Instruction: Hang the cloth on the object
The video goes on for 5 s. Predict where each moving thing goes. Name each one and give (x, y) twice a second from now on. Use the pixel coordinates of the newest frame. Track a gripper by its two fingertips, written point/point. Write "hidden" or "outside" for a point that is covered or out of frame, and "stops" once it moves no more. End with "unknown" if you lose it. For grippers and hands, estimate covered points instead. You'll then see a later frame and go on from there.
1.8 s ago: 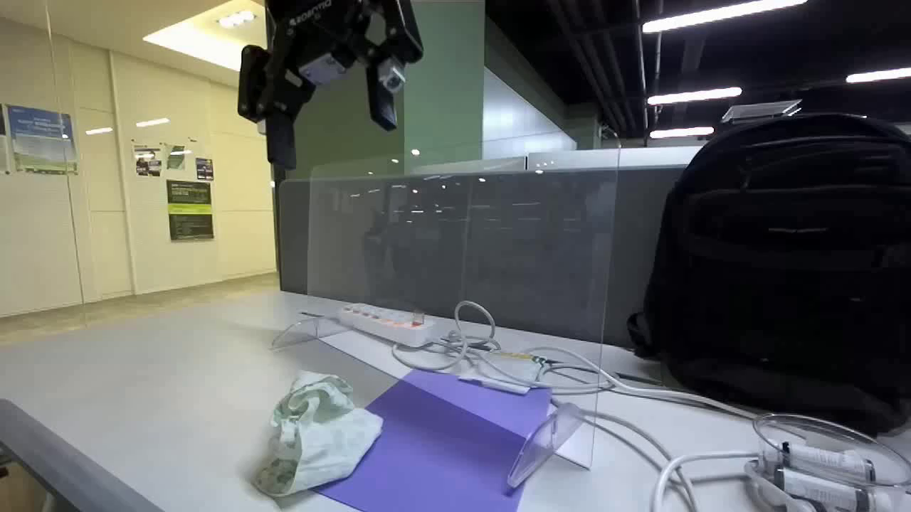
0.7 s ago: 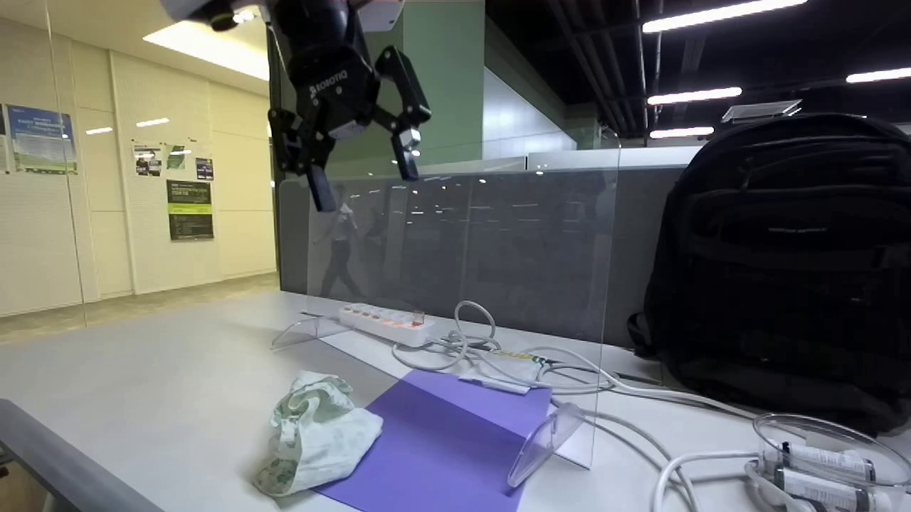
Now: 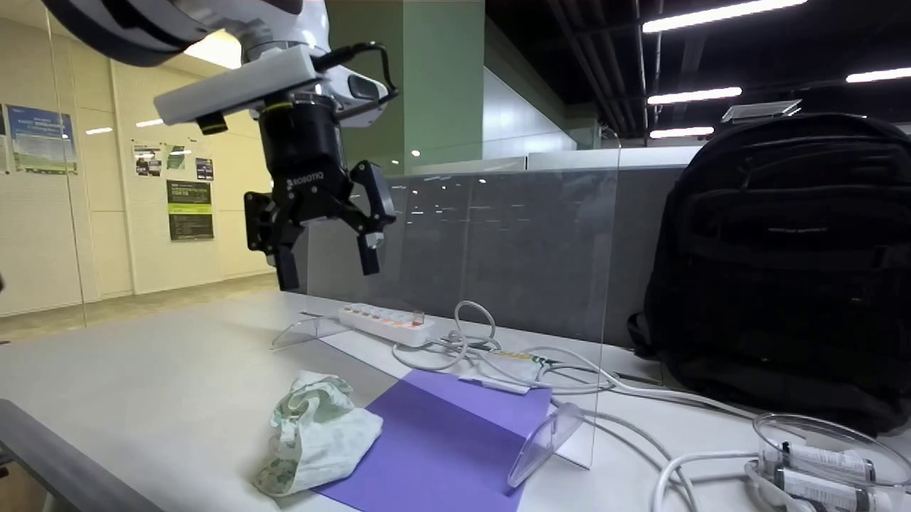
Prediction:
pale green patterned cloth: (317, 437) (317, 437) (317, 437) (317, 437) (317, 438) (317, 439) (317, 439) (317, 440) (317, 440) (313, 432) (302, 373)
gripper: (370, 272)/(294, 287) (378, 285)/(308, 297) (347, 351)/(280, 351) (328, 388)/(272, 381) (311, 401)/(288, 396) (302, 401)/(301, 401) (308, 406)/(290, 402) (317, 419)/(272, 413) (307, 424)/(300, 424) (304, 403)/(303, 403) (294, 282)/(293, 282)

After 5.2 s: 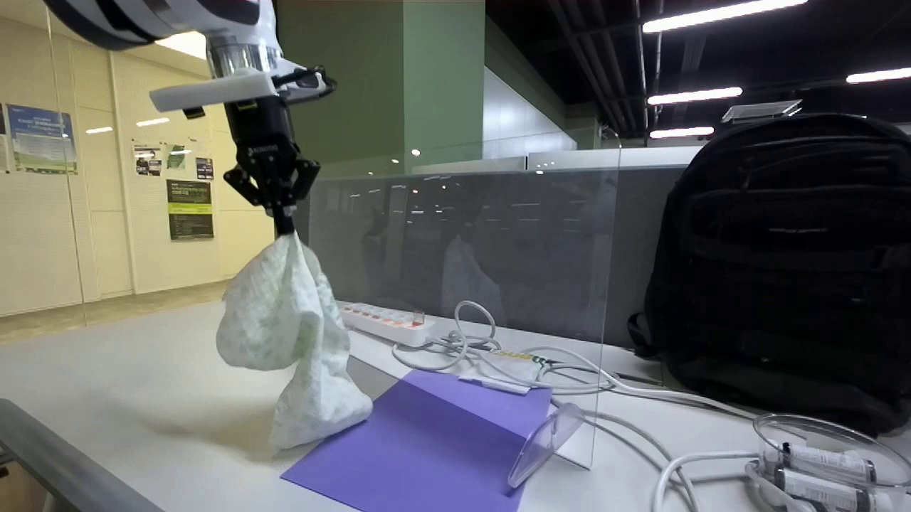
pale green patterned cloth: (298, 341) (314, 307) (331, 273) (347, 238) (348, 186) (354, 170) (385, 160) (404, 164) (406, 178) (408, 189) (412, 191)
gripper: (287, 233)/(287, 234) (286, 234)/(285, 234) (330, 189)/(329, 189) (340, 129)/(340, 129) (363, 73)/(362, 73) (373, 70)/(373, 70) (433, 51)/(433, 52) (471, 77)/(471, 78) (472, 115)/(472, 115) (486, 124)/(485, 124) (493, 131)/(492, 131)

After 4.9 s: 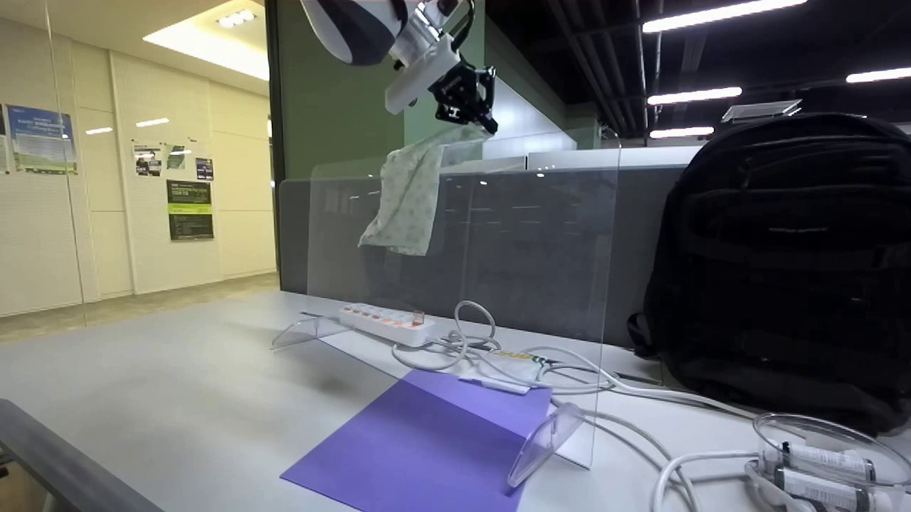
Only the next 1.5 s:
gripper: (494, 130)/(493, 130) (484, 137)/(483, 137) (493, 136)/(474, 145) (490, 108)/(453, 128)

